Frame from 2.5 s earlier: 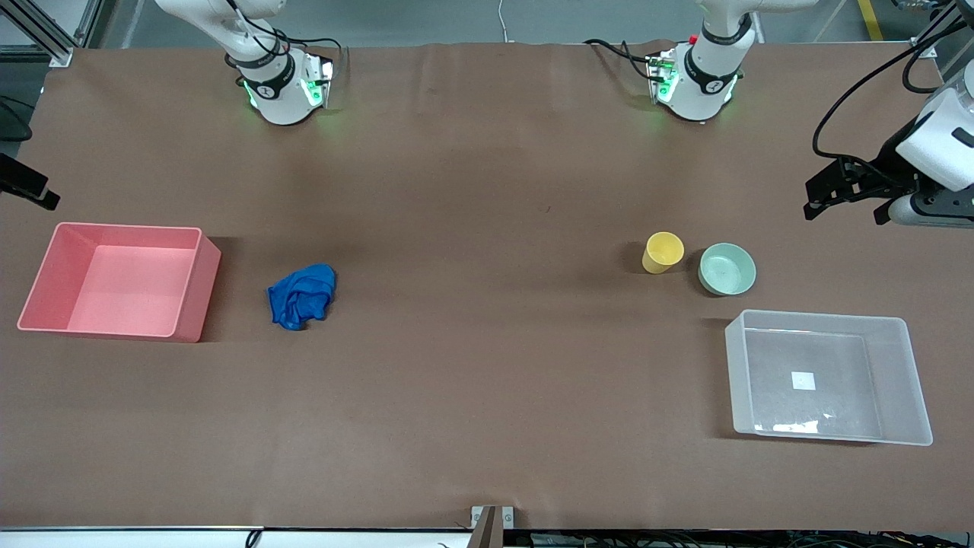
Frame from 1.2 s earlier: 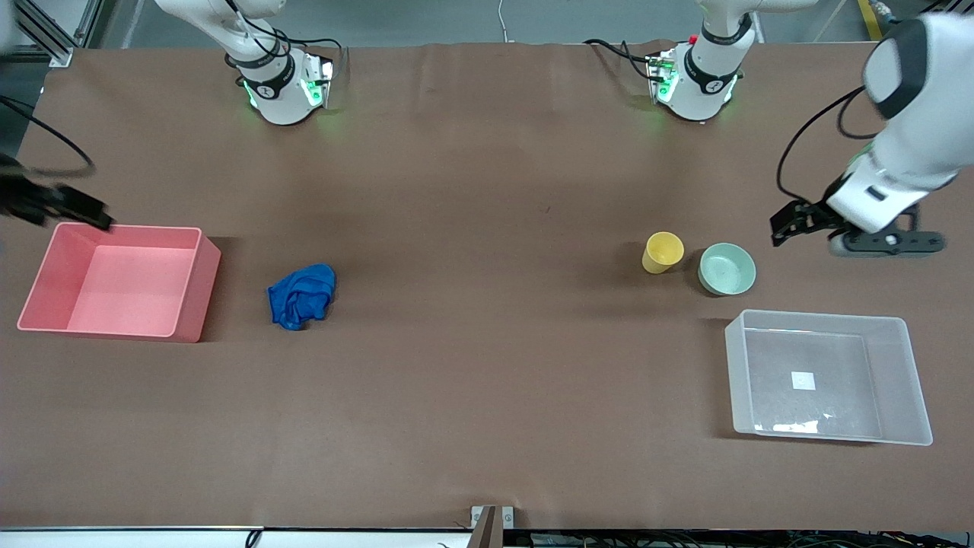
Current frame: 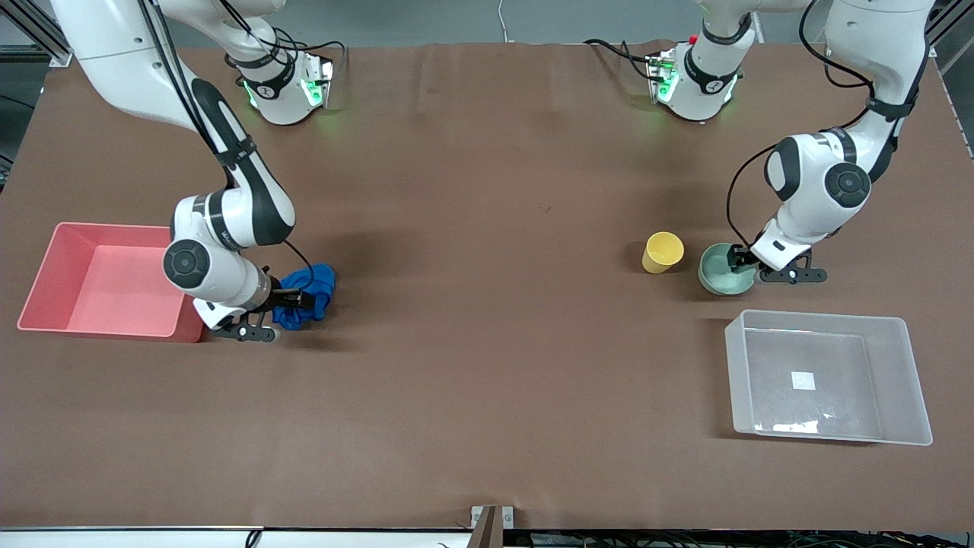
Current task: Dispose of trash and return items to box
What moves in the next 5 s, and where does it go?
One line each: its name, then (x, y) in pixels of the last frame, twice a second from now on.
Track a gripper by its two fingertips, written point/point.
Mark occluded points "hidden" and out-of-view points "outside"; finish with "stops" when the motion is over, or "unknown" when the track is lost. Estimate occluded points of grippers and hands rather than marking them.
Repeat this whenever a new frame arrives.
blue cloth: (301, 295) (303, 295) (303, 294) (253, 282) (188, 270) (139, 267) (160, 276) stops
green bowl: (727, 269) (730, 266) (761, 267) (792, 312) (796, 354) (792, 367) (783, 370) stops
robot's left gripper: (733, 269)/(760, 269) (746, 273)/(749, 273) (784, 258)/(786, 258) (812, 324)/(814, 324) (829, 362)/(831, 362) (817, 374)/(819, 374) (808, 377)/(829, 381) (831, 353)/(886, 365) (782, 263)/(835, 271) (699, 240)/(744, 248) (669, 250)/(707, 258)
robot's right gripper: (270, 302)/(309, 305) (277, 300)/(314, 302) (290, 303)/(303, 304) (258, 295)/(264, 295) (104, 262)/(112, 262) (115, 275)/(122, 275) (143, 280)/(157, 280) (92, 281)/(138, 283) (6, 228)/(64, 238) outside/(18, 191) outside/(29, 190)

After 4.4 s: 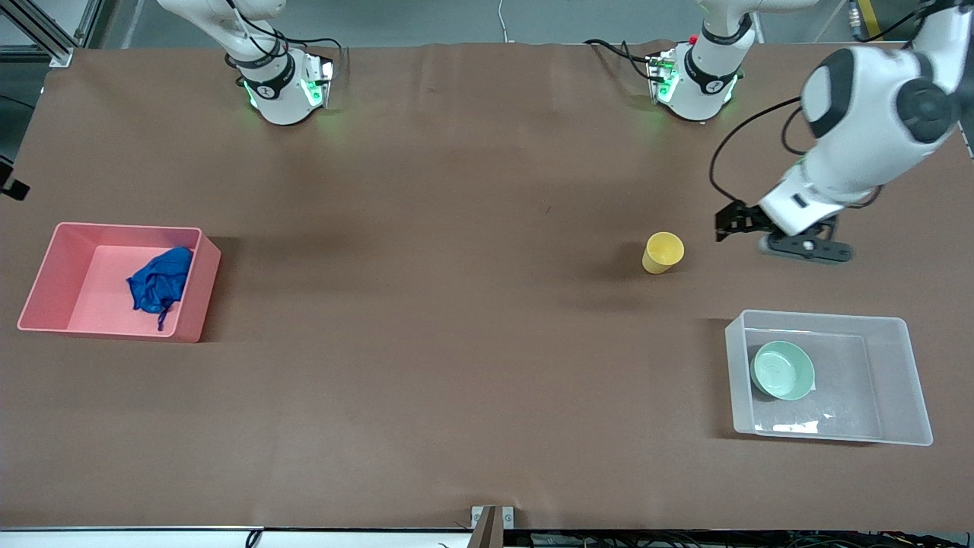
yellow cup: (662, 253) (662, 253) (662, 253) (668, 250) (722, 262) (759, 295) (784, 335) (798, 361) stops
robot's left gripper: (718, 238)/(765, 246) (673, 247)/(713, 255) (665, 248)/(693, 254) (678, 254)/(680, 255) (728, 261)/(729, 261) (800, 320)/(801, 320) (818, 360)/(819, 360) (810, 366)/(813, 366) (810, 371)/(837, 374) (845, 335)/(903, 344) (841, 243)/(909, 251)

